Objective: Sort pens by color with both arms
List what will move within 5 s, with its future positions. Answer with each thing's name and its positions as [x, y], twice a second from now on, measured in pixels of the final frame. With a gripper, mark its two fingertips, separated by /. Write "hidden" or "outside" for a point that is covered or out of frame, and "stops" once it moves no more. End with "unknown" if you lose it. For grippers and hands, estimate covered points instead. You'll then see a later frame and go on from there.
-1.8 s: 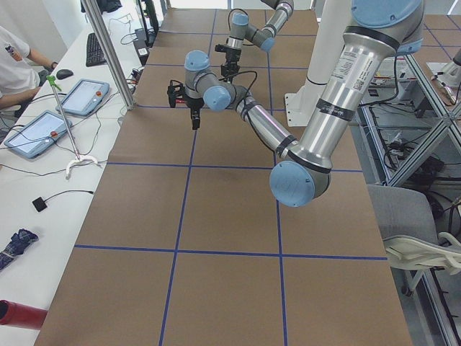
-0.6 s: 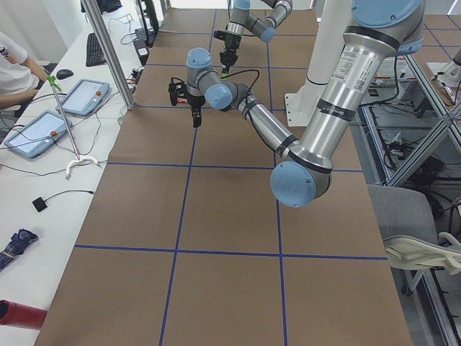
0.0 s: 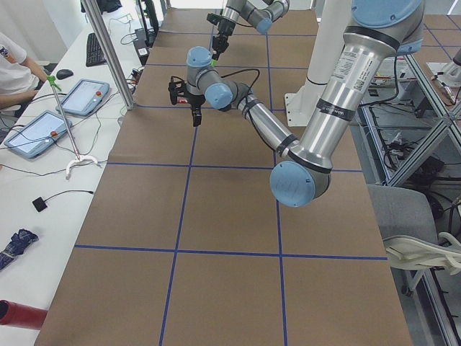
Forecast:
green pen: [213, 64] hidden hidden hidden [180, 102] [181, 104] [183, 105] [184, 108] [186, 112] stops
robot's left gripper: [195, 126]/[193, 110] [194, 126]/[192, 111] [194, 127]/[192, 111] [194, 125]/[191, 110] [194, 124]/[191, 109] [194, 123]/[192, 108] [195, 122]/[192, 107] [195, 122]/[192, 107] [196, 123]/[192, 108] [200, 116]/[195, 101] [211, 100]/[205, 87]
robot's right gripper: [214, 60]/[215, 61] [197, 67]/[198, 67] [186, 85]/[186, 84] [185, 94]/[186, 92] [187, 99]/[187, 97] [187, 100]/[187, 98] [189, 102]/[189, 100] [189, 104]/[189, 97] [194, 100]/[192, 88] [196, 76]/[195, 66] [203, 55]/[202, 47]

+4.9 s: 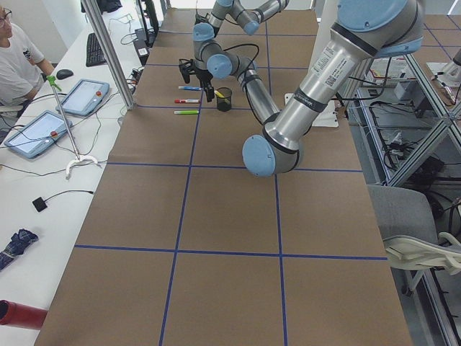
yellow pen: [223, 98] [223, 98] [223, 98] [223, 98] [223, 98] [223, 98] [223, 98] [223, 97] [223, 97] [215, 84] [201, 77]
robot's left gripper: [209, 102]/[203, 89] [215, 95]/[210, 83] [218, 91]/[214, 81] [218, 92]/[214, 82] [219, 93]/[215, 84] [221, 96]/[217, 88] [221, 96]/[218, 90] [220, 95]/[218, 91] [219, 92]/[218, 90] [212, 80]/[211, 78] [199, 69]/[199, 66]
robot's right gripper: [201, 58]/[200, 50] [207, 49]/[207, 41] [208, 49]/[208, 41] [208, 46]/[208, 40] stops

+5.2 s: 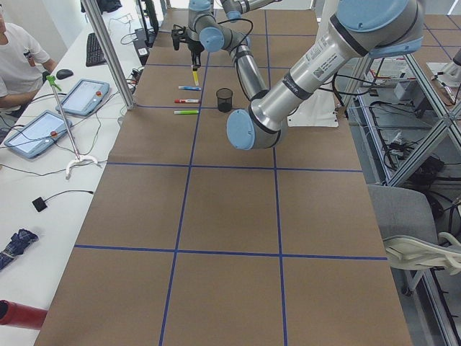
yellow pen: [195, 76] [186, 89] [176, 102] [172, 111] [173, 114] [176, 121] [181, 131] [182, 133] [183, 134] [183, 134] hidden
robot's left gripper: [195, 71]/[195, 68] [189, 83]/[189, 80] [177, 100]/[177, 97] [177, 113]/[177, 110] [178, 115]/[178, 112] [179, 115]/[178, 112] [181, 117]/[180, 104] [183, 107]/[182, 93] [179, 112]/[182, 100] [178, 142]/[186, 128] [185, 180]/[194, 162]
robot's right gripper: [207, 44]/[208, 39] [205, 43]/[206, 37] [204, 42]/[205, 36] [203, 41]/[205, 35] [203, 41]/[205, 35] [203, 41]/[205, 35] [203, 41]/[204, 35] [202, 41]/[204, 35] [196, 31]/[198, 25] [199, 18]/[200, 11] [209, 11]/[209, 5]

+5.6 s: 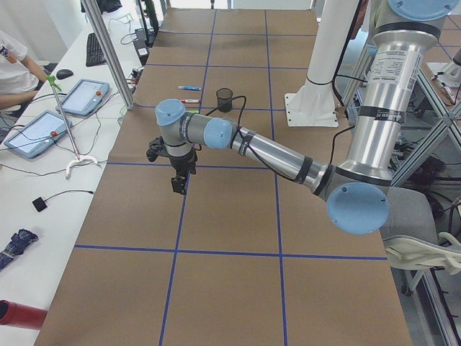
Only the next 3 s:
robot's left gripper: [184, 194]/[193, 175] [184, 198]/[190, 176] [179, 208]/[188, 185] [179, 212]/[188, 190] [182, 216]/[191, 193] stops

